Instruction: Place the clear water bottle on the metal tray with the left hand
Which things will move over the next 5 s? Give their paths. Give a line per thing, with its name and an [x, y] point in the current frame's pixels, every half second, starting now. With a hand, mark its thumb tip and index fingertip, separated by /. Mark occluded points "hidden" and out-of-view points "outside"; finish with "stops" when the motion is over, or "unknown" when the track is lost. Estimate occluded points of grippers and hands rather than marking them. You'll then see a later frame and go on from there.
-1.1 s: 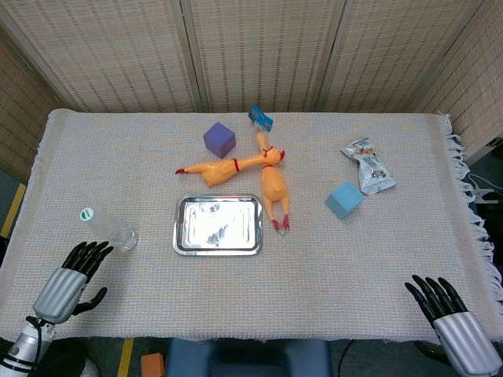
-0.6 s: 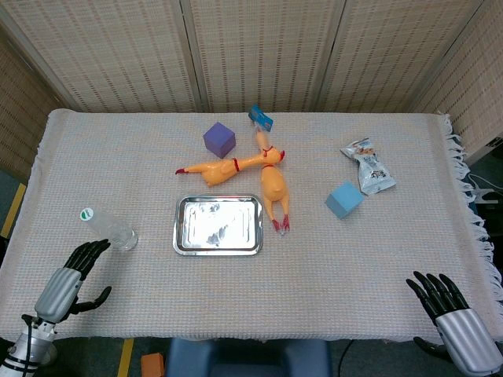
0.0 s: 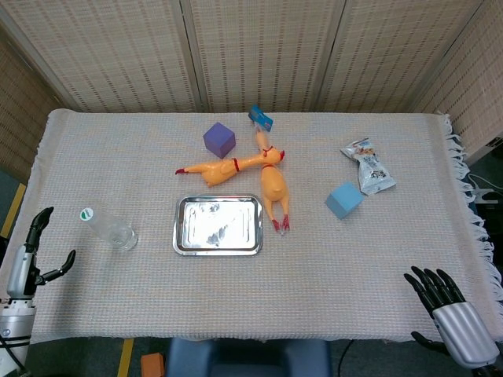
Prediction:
clear water bottle: [110, 229] [111, 229] [113, 228] [113, 227] [114, 227] [97, 218] [99, 216] [108, 215] [107, 208] [124, 214] [134, 208]
left robot hand: [75, 251]/[53, 207] [101, 249]/[81, 210] [118, 248]/[100, 210] [122, 240]/[108, 205] [123, 236]/[115, 207] [107, 226]/[101, 205] [110, 224]/[106, 204] [119, 222]/[118, 202] [118, 216]/[116, 196] [134, 223]/[134, 201] [146, 219]/[146, 196]

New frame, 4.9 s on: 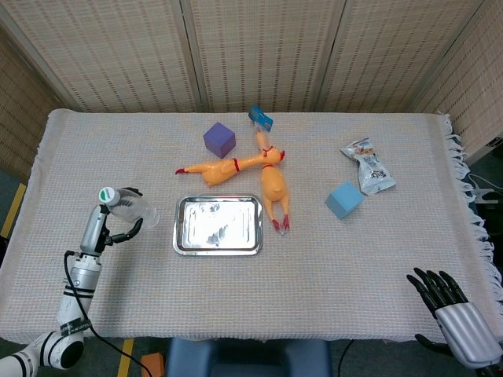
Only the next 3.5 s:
clear water bottle: [130, 207] [160, 214] [188, 217] [200, 224] [197, 223] [191, 219] stops
left robot hand: [142, 218]/[142, 195] [168, 225]/[170, 201] [195, 227]/[195, 203] [206, 233]/[205, 203] [204, 232]/[198, 193] [198, 230]/[192, 192] [194, 236]/[189, 196] [171, 237]/[165, 197]

